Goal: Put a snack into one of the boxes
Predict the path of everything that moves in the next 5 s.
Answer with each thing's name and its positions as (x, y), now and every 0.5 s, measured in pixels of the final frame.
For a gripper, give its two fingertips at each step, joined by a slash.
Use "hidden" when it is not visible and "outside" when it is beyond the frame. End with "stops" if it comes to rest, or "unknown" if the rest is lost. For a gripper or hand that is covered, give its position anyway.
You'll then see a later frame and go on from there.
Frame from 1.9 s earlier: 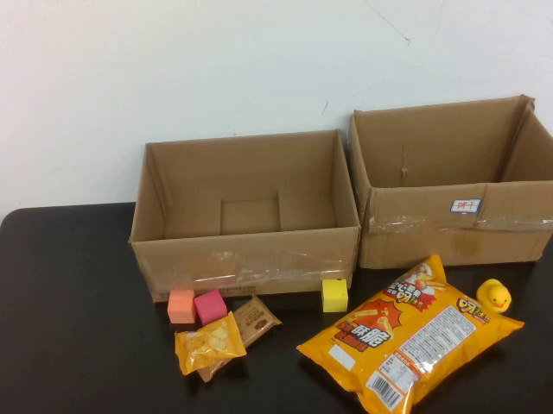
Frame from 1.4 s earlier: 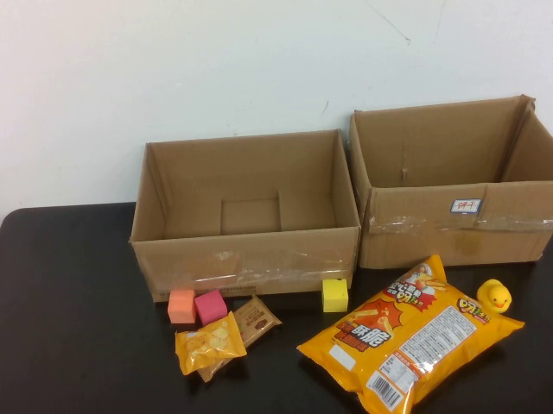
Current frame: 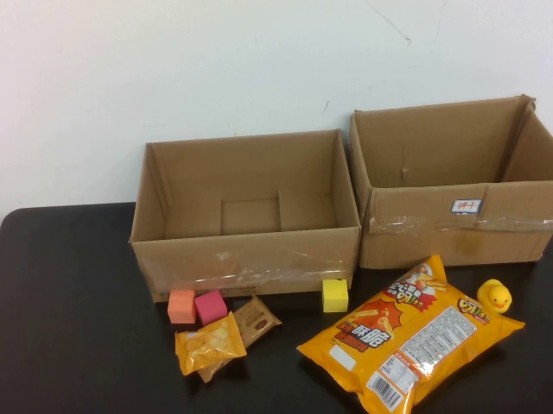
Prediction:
small yellow snack packet: (210, 344) (210, 344) (210, 344) (210, 344) (210, 344) (205, 350) (200, 356) (279, 236) (378, 84) hidden hidden
brown snack bar: (233, 338) (233, 338) (233, 338) (233, 338) (233, 338) (229, 343) (225, 348) stops
robot's left gripper: outside outside (18, 364)/(18, 364) (148, 335)/(153, 336) (206, 336)/(244, 369) (214, 332)/(245, 369) (216, 350)/(226, 362) (226, 322)/(238, 328) (387, 76)/(402, 83) (419, 124)/(450, 146) (284, 145)/(285, 145)

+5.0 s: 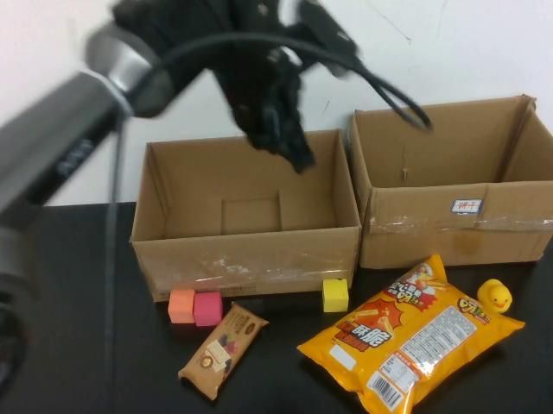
brown snack bar: (223, 351) (223, 351) (223, 351) (225, 351) (227, 352) (225, 356) (223, 359) (223, 359) (224, 359) (230, 363) (266, 346)
robot's left gripper: (284, 145)/(285, 145) (219, 238)/(220, 238) (202, 324)/(238, 342) (204, 357)/(243, 385) (211, 360)/(241, 381) (213, 375)/(229, 385) (231, 327)/(250, 337) (201, 363)/(242, 390) (205, 366)/(241, 389) (206, 379)/(232, 396) (238, 381)/(268, 392)

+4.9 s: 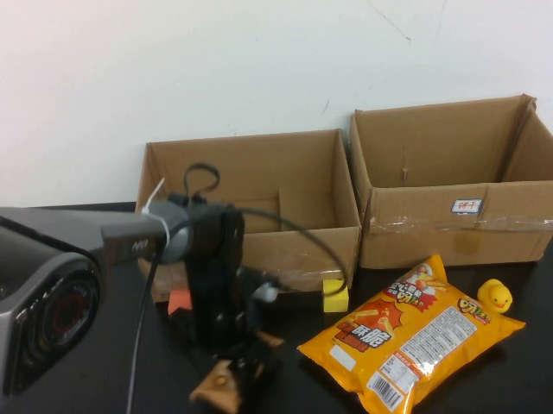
brown snack bar: (237, 369) (382, 253) (424, 43) hidden hidden hidden hidden hidden hidden hidden hidden
large orange chip bag: (410, 338) (410, 338) (410, 338) (410, 338) (410, 338) (410, 338) (410, 336) (412, 335) (416, 343) (428, 293) (354, 181)
robot's left gripper: (218, 384)/(247, 397) (365, 283)/(394, 282) (420, 59)/(456, 64) (399, 127)/(420, 139) (277, 146)/(277, 146) (238, 134)/(238, 134) (181, 214)/(181, 214) (170, 230)/(170, 231) (159, 211)/(159, 211) (65, 189)/(65, 189) outside
robot's right gripper: outside outside outside outside outside (482, 323)/(511, 343) (458, 323)/(483, 345) (462, 337)/(465, 339) (476, 321)/(477, 322) (473, 253)/(473, 253) (419, 100)/(420, 100)

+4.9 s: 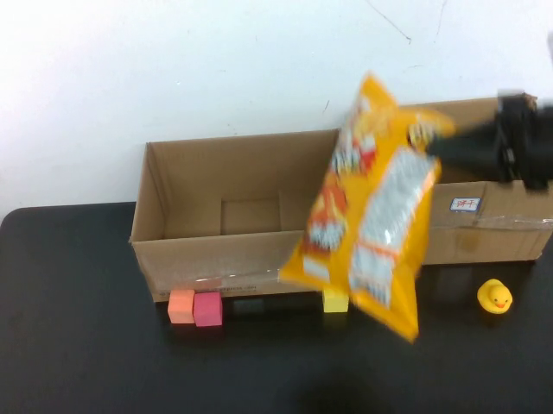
large orange chip bag: (372, 205) (283, 82) (247, 184) (247, 184) (247, 184) (247, 184) (247, 184) (245, 184) (262, 196) (267, 201) (264, 202)
robot's left gripper: outside outside outside (5, 373)/(5, 373) (22, 379)/(22, 379) (21, 380)/(21, 380) (15, 377)/(15, 377) (11, 376)/(12, 376) stops
robot's right gripper: (431, 150)/(431, 150) (319, 29)/(320, 30) (271, 59)/(300, 66) (529, 85)/(531, 85) (437, 174)/(438, 174) (304, 168)/(305, 168) (285, 195)/(285, 195) (280, 166)/(280, 166) (252, 216)/(253, 216) (266, 151)/(267, 151) (430, 41)/(430, 40)

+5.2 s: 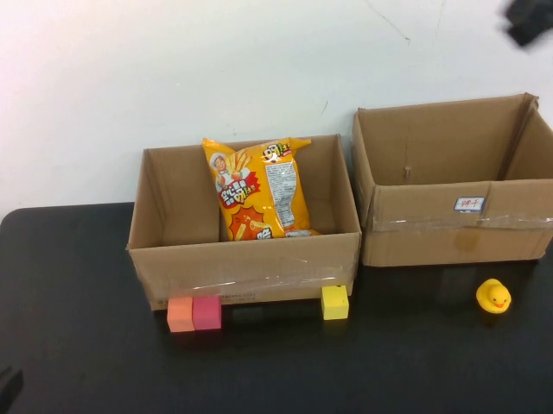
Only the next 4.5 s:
robot's left gripper: (11, 376)/(11, 377) (11, 372)/(11, 372) (38, 372)/(38, 372) (43, 374)/(43, 374) (20, 380)/(20, 380) outside outside outside stops
robot's right gripper: (522, 15)/(522, 14) outside outside outside outside outside outside outside outside outside

